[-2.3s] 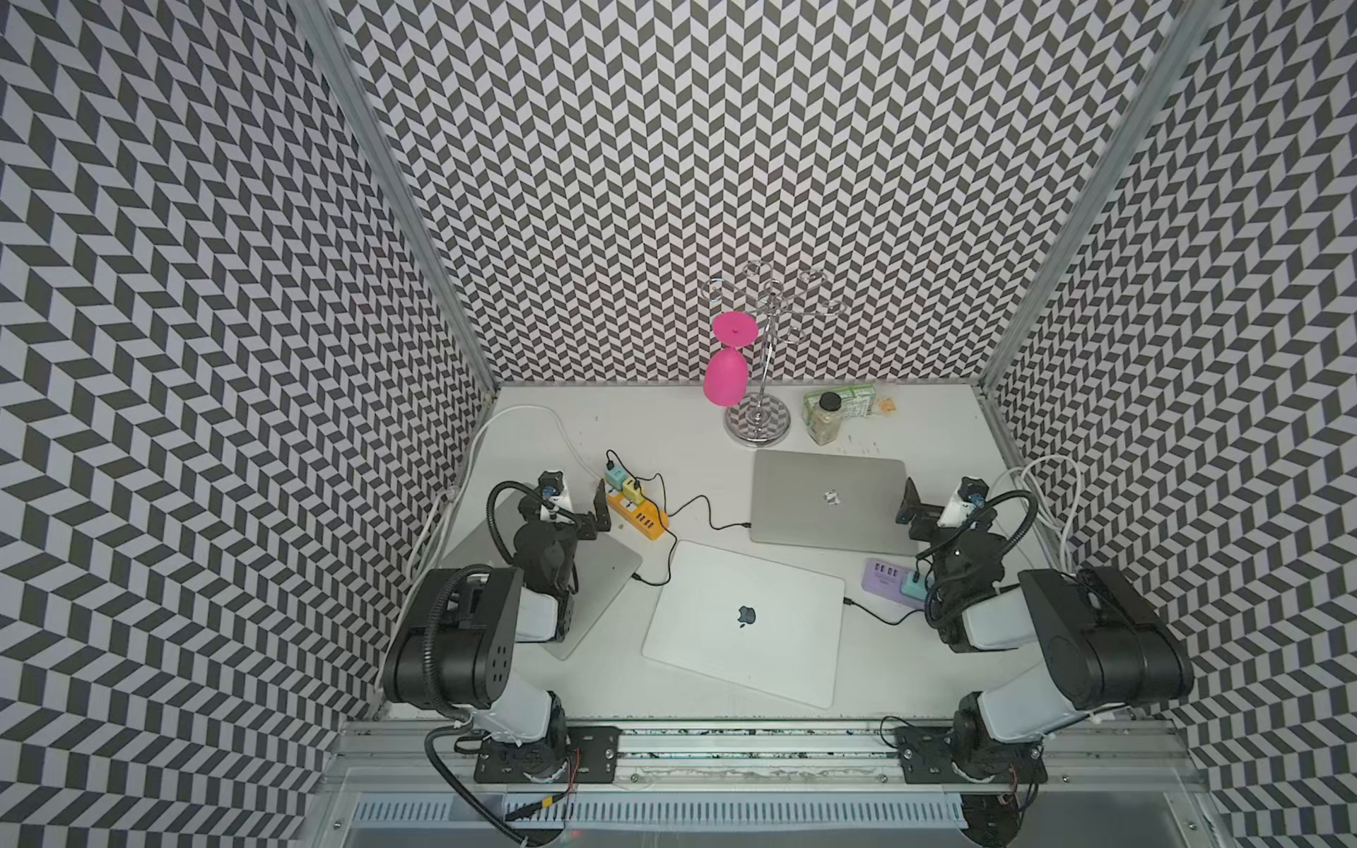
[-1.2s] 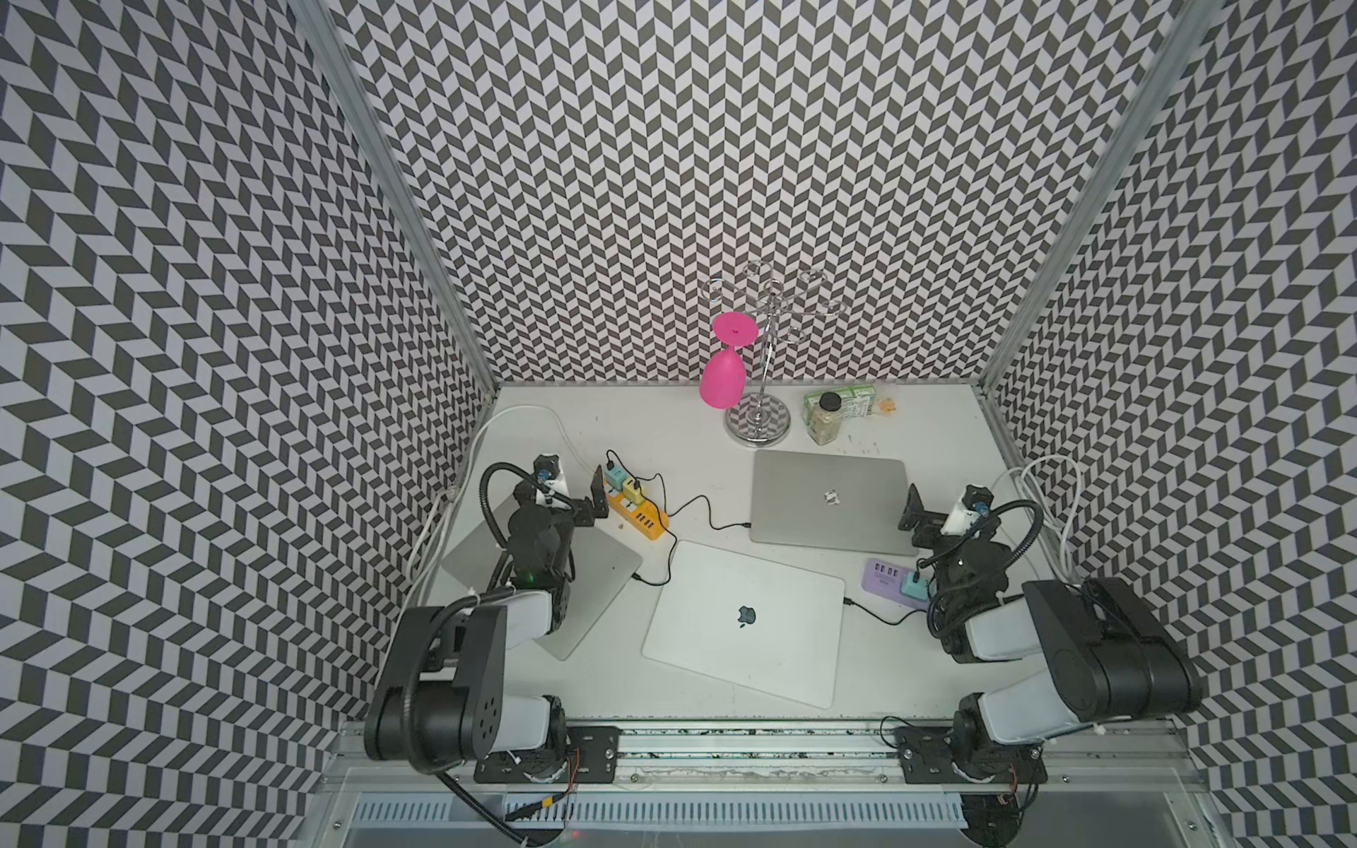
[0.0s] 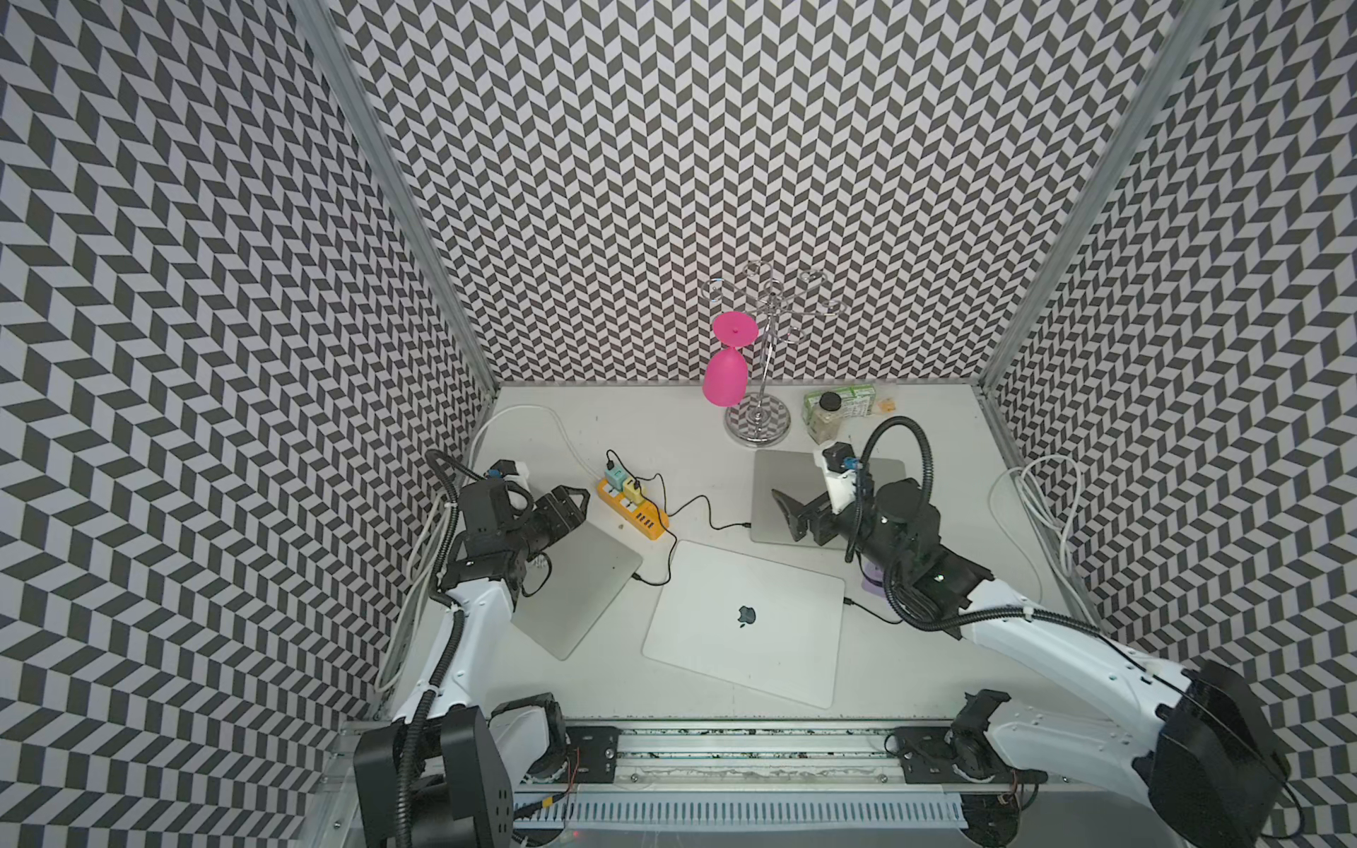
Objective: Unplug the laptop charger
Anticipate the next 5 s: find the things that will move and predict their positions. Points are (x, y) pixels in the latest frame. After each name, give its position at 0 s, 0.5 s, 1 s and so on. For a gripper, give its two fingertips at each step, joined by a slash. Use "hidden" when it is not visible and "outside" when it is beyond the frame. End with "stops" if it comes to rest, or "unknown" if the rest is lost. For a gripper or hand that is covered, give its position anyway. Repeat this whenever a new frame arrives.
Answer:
robot's left gripper: (559, 513)/(587, 493) (574, 536)/(592, 522) (597, 548)/(609, 539) (608, 558)/(613, 554) (614, 558)/(615, 557) (622, 565)/(623, 565) stops
robot's right gripper: (773, 492)/(820, 461) (667, 582)/(695, 537) (644, 614)/(664, 569) (630, 600)/(647, 567) (627, 594)/(641, 570) (634, 594)/(645, 576) (632, 589)/(641, 576) stops

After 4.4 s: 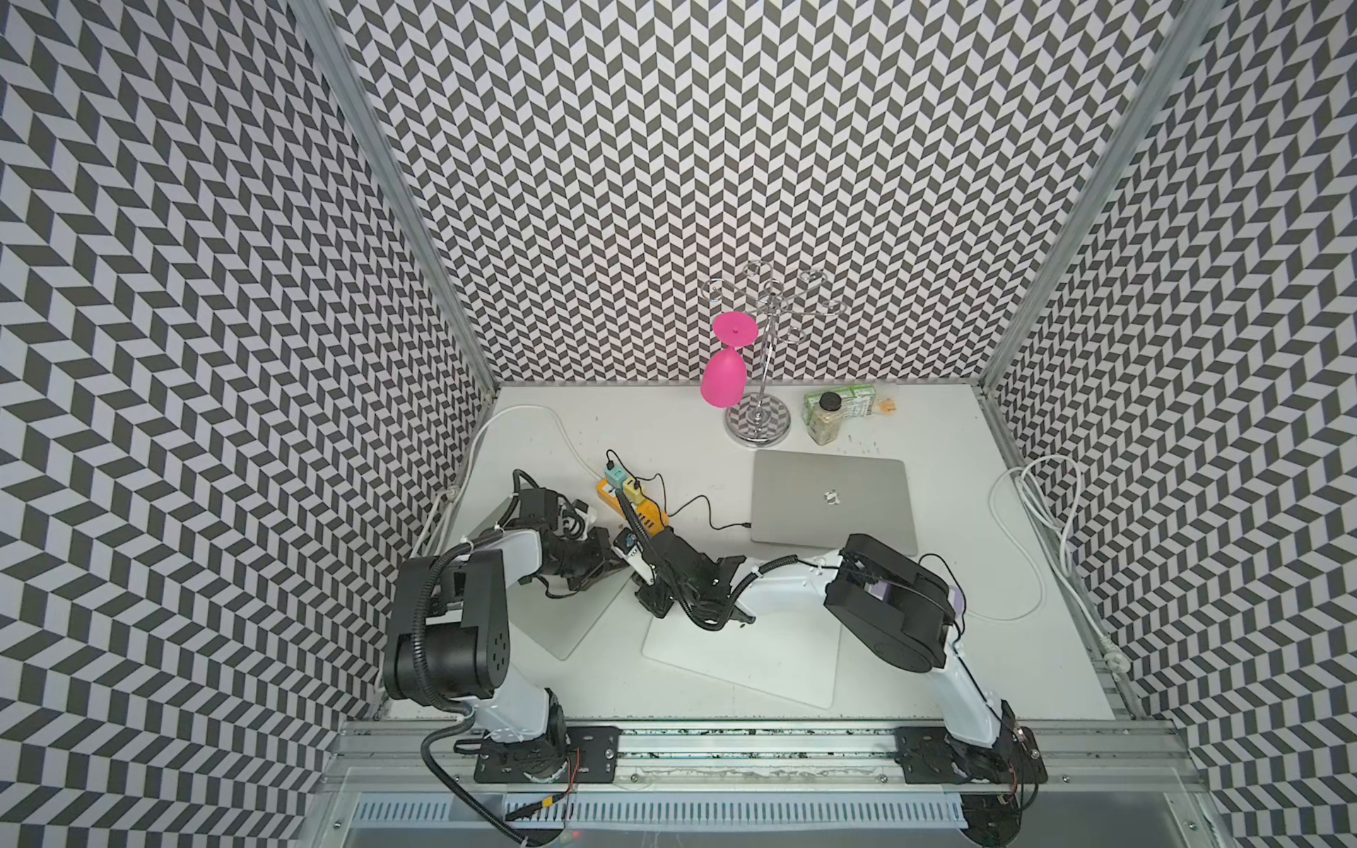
robot's left gripper: (628, 564)/(629, 563) (630, 561)/(631, 560) (631, 561)/(631, 560) (625, 558)/(626, 557) (592, 525)/(598, 521) (595, 520)/(599, 516) (559, 482)/(579, 474) (568, 474)/(594, 484) (576, 463)/(599, 478) (590, 469)/(612, 485) (594, 470)/(615, 483)
robot's right gripper: (634, 579)/(637, 575) (636, 581)/(638, 579) (639, 581)/(641, 579) (637, 576)/(639, 574) (637, 582)/(643, 572) (630, 543)/(638, 532) (665, 501)/(676, 495) (669, 499)/(675, 500) (669, 510)/(673, 513) stops

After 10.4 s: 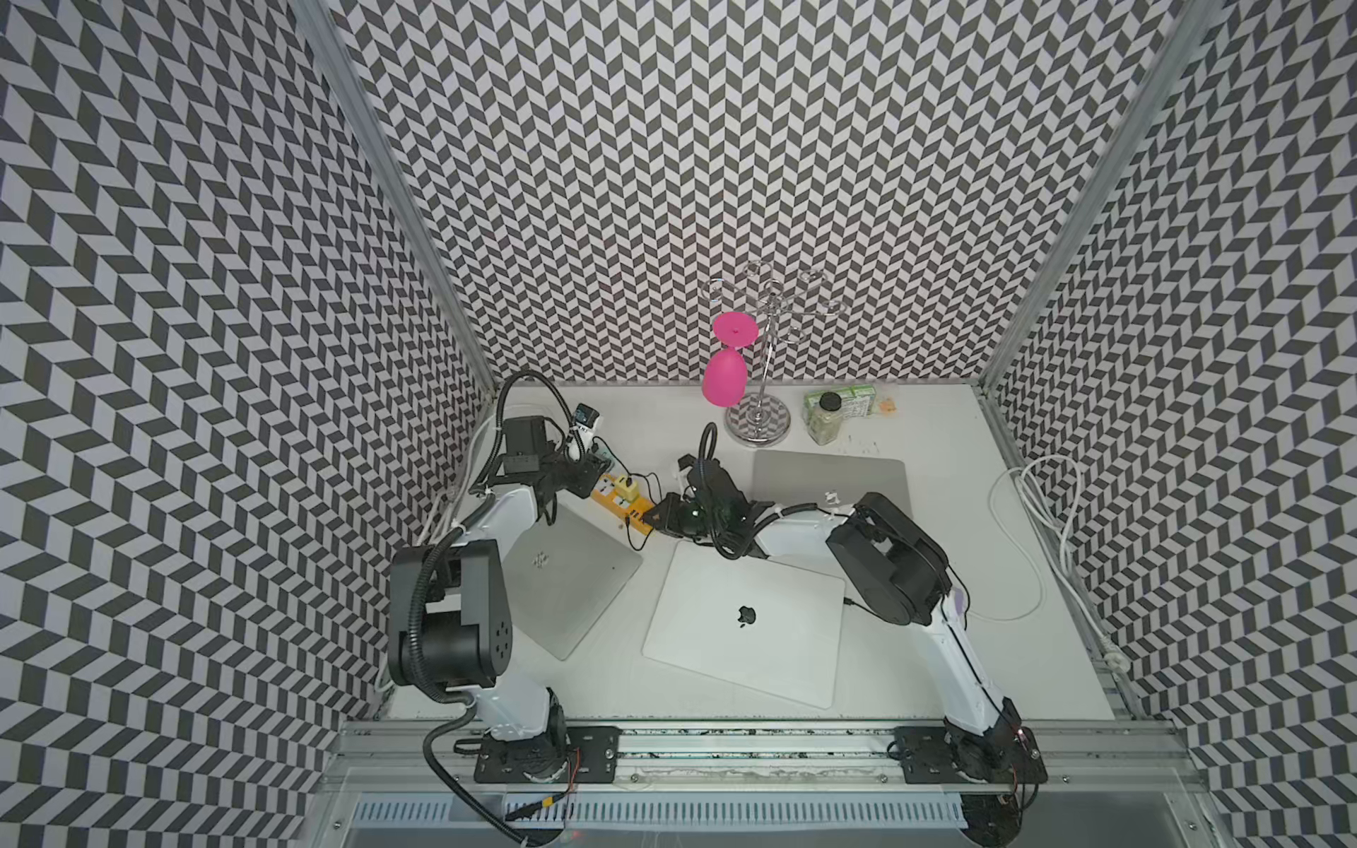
teal charger adapter: (600, 460) (599, 452) (611, 463) (615, 465) (621, 427) (629, 407) (624, 431) stops
black cable of teal charger: (642, 492) (643, 492) (645, 492) (647, 494) (653, 460) (657, 432) (656, 441) stops
robot's left gripper: (592, 453)/(607, 462) (588, 445)/(604, 454) (600, 462)/(616, 473) (603, 459)/(620, 471) (608, 399)/(625, 409) (620, 401)/(636, 406) (615, 433)/(631, 437) (612, 440)/(628, 444) (613, 438)/(629, 442) (615, 431)/(631, 435) (618, 428)/(633, 432)
robot's right gripper: (643, 517)/(644, 517) (647, 522)/(648, 523) (661, 517)/(662, 517) (695, 499)/(696, 500) (717, 491)/(718, 491) (738, 488)/(738, 488) stops

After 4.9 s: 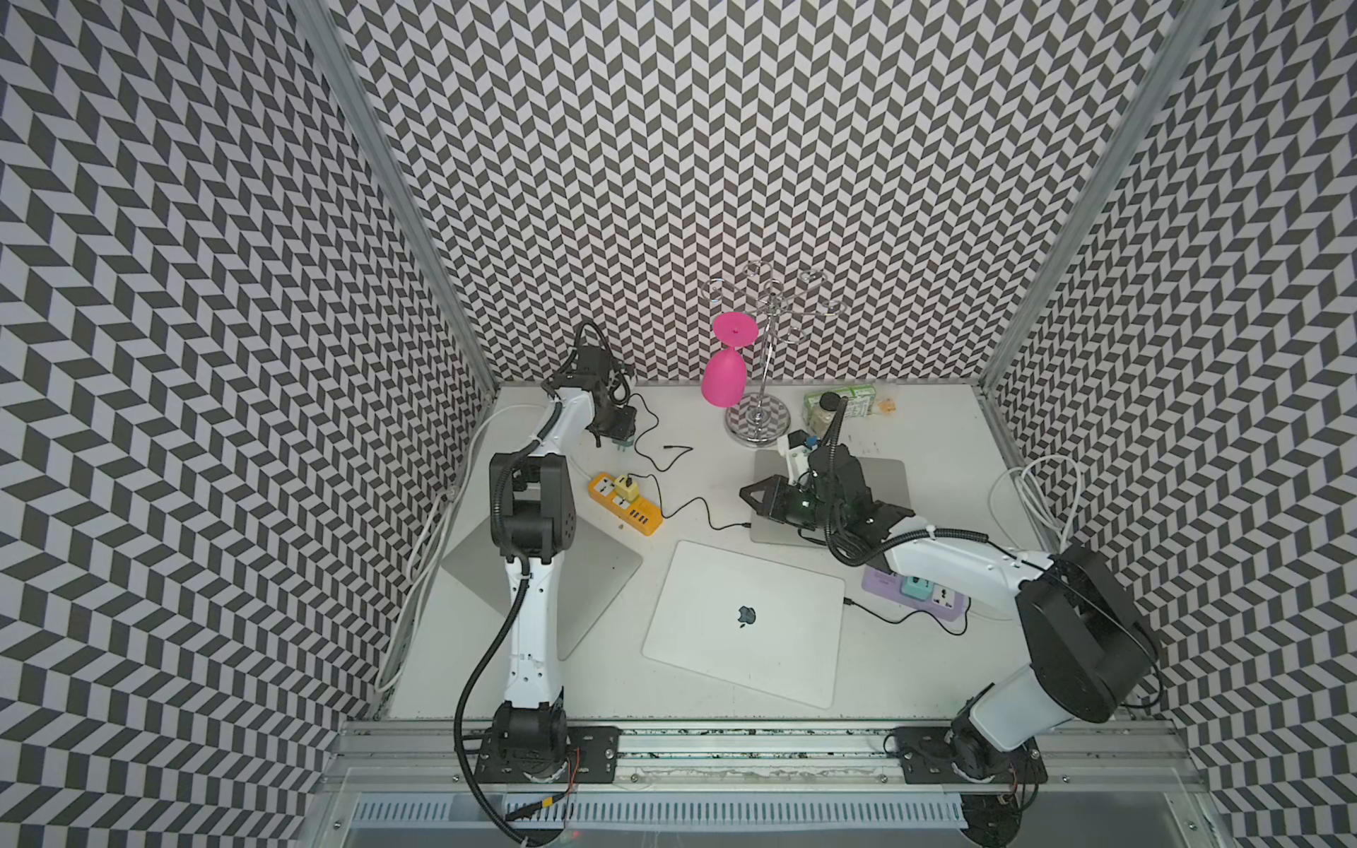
robot's left gripper: (617, 428)/(632, 431) (618, 430)/(634, 435) (615, 437)/(636, 442) (595, 403)/(622, 409) (589, 420)/(617, 433) (663, 465)/(675, 495) (709, 494)/(711, 519) (734, 506)/(734, 528) (738, 512)/(738, 528) (743, 515)/(742, 529) (745, 521)/(744, 531)
robot's right gripper: (741, 492)/(741, 492) (741, 492)/(741, 492) (741, 492)/(741, 492) (755, 484)/(756, 484) (770, 489)/(771, 490) (774, 488)/(774, 488) (771, 486)/(771, 486) (783, 502)/(783, 502) (785, 522)/(785, 522) stops

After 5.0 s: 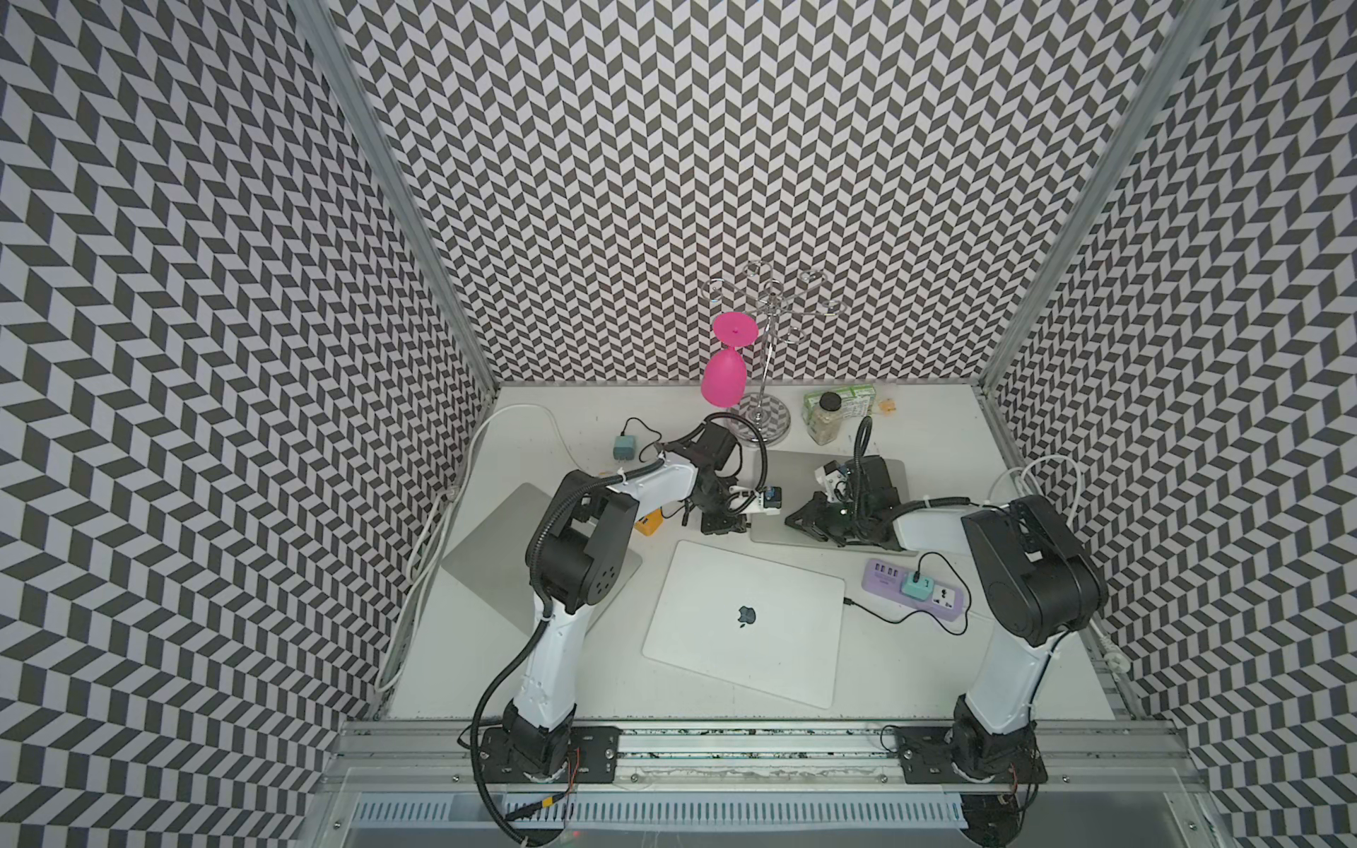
robot's left gripper: (745, 521)/(744, 531) (747, 523)/(747, 530) (747, 524)/(747, 527) (746, 524)/(746, 526) (742, 522)/(742, 525) (740, 519)/(740, 525) (741, 491)/(742, 513) (706, 445)/(715, 466) (653, 404)/(667, 415) (618, 401)/(628, 403) (597, 411)/(599, 411)
robot's right gripper: (786, 521)/(787, 522) (786, 521)/(787, 522) (787, 522)/(787, 522) (787, 521)/(788, 522) (787, 522)/(788, 522) (787, 522)/(788, 522) (790, 521)/(791, 521) (779, 508)/(780, 508) (747, 488)/(749, 487) (717, 478)/(724, 474) (668, 504)/(678, 492)

